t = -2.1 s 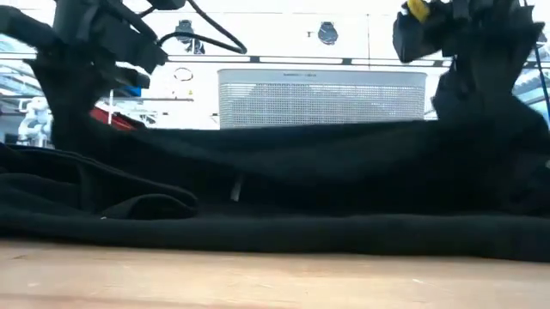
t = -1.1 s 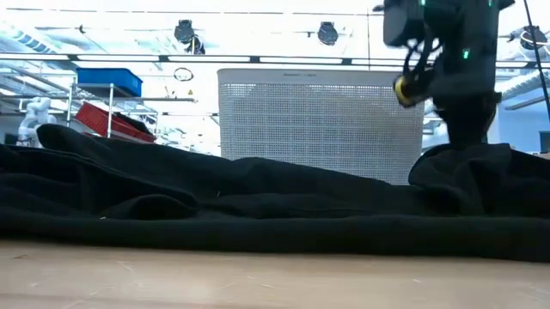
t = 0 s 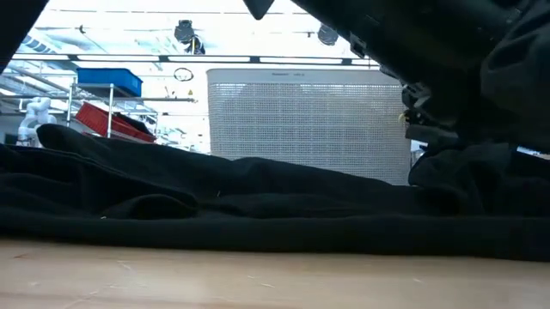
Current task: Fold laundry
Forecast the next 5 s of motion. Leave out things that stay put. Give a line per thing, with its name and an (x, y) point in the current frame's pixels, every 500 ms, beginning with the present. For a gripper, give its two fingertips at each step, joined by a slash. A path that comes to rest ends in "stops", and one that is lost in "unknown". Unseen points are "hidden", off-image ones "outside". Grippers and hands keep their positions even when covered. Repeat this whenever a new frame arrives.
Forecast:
black garment: (275, 204) (275, 204) (275, 204) (286, 176) (297, 148) (172, 120) (125, 130) (110, 146) (105, 154) (104, 160) (103, 165)
left gripper: (517, 165)/(546, 168) (500, 215)/(537, 228) (490, 225)/(500, 227) outside outside outside outside outside outside outside outside
right gripper: (445, 191)/(455, 197) (445, 193)/(454, 197) (447, 194)/(452, 197) outside outside (320, 67)/(325, 72) (179, 31)/(184, 36) (137, 73)/(142, 79) (124, 73)/(131, 90) (140, 34)/(151, 62) (158, 2)/(172, 28)

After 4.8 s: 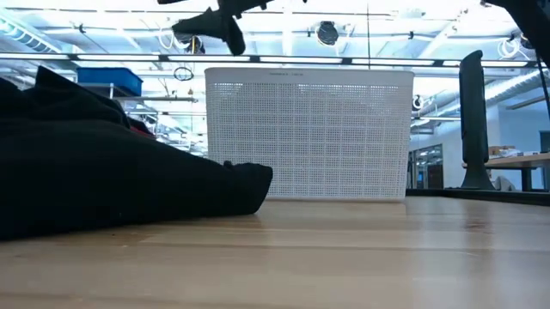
black garment: (103, 165) (103, 165) (103, 165) (103, 165) (111, 171) (160, 178) (220, 180) (223, 180) (225, 181) (232, 185) (234, 185)
left gripper: outside outside outside (48, 52)/(60, 47) (51, 119)/(62, 115) (127, 151)/(137, 148) (219, 116)/(227, 107) (168, 54)/(174, 27) (61, 131)/(75, 123) (80, 188)/(92, 184) (86, 190)/(96, 187)
right gripper: (158, 2)/(172, 28) outside outside outside outside outside outside outside outside (298, 132)/(315, 149) (280, 167)/(293, 179)

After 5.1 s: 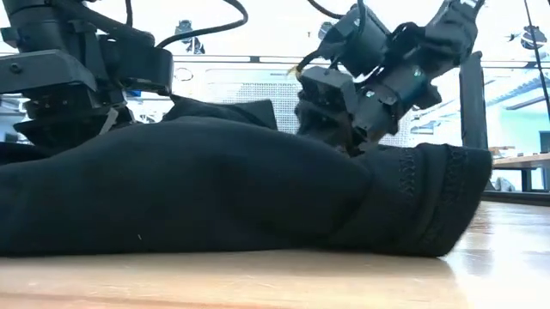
black garment: (235, 185) (246, 183) (258, 181) (264, 183) (273, 188) (306, 124) hidden hidden hidden hidden hidden
left gripper: (88, 191)/(96, 188) (129, 176)/(138, 173) (171, 161)/(179, 157) (192, 161)/(202, 158) (193, 118)/(201, 110) outside outside (174, 71)/(181, 53) (178, 82)/(185, 69) (181, 94)/(189, 85) (182, 96)/(191, 86)
right gripper: (277, 173)/(289, 185) (263, 152)/(272, 162) (250, 130)/(255, 138) (249, 133)/(253, 140) (260, 130)/(264, 137) outside outside outside outside (306, 125)/(313, 128) (309, 112)/(324, 117)

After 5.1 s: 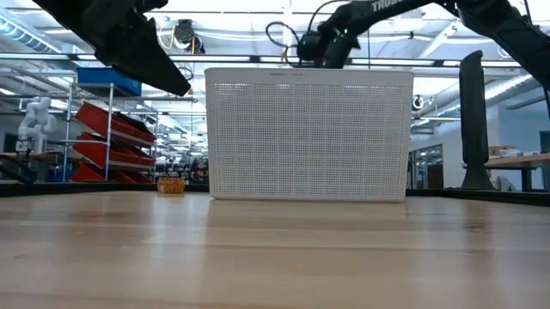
left gripper: (182, 96)/(191, 87) (205, 78)/(214, 68) (228, 60)/(237, 50) (240, 34)/(248, 24) (206, 2)/(211, 0) (189, 27)/(195, 17) (182, 38)/(191, 26) (172, 57)/(175, 43) (161, 75)/(159, 60) (154, 91)/(150, 75) (152, 101)/(150, 87)
right gripper: (309, 110)/(327, 115) outside outside outside outside (434, 0)/(408, 19) (425, 23)/(411, 58) (423, 51)/(410, 78) (420, 78)/(409, 99) (419, 102)/(411, 118) (422, 122)/(416, 133)

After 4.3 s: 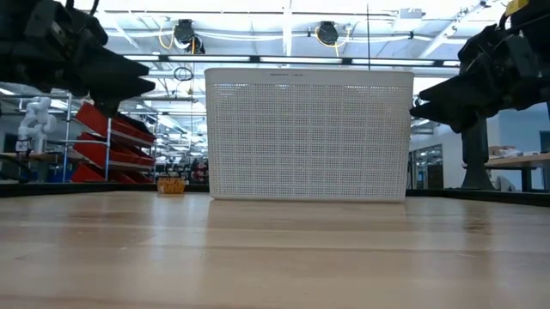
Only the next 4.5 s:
left gripper: (155, 87)/(150, 70) (153, 97)/(150, 83) (150, 107)/(150, 95) (150, 111)/(150, 100) stops
right gripper: (418, 94)/(409, 112) (421, 114)/(414, 127) (423, 134)/(419, 142) (425, 123)/(422, 128) (447, 77)/(428, 93) (463, 54)/(433, 78) stops

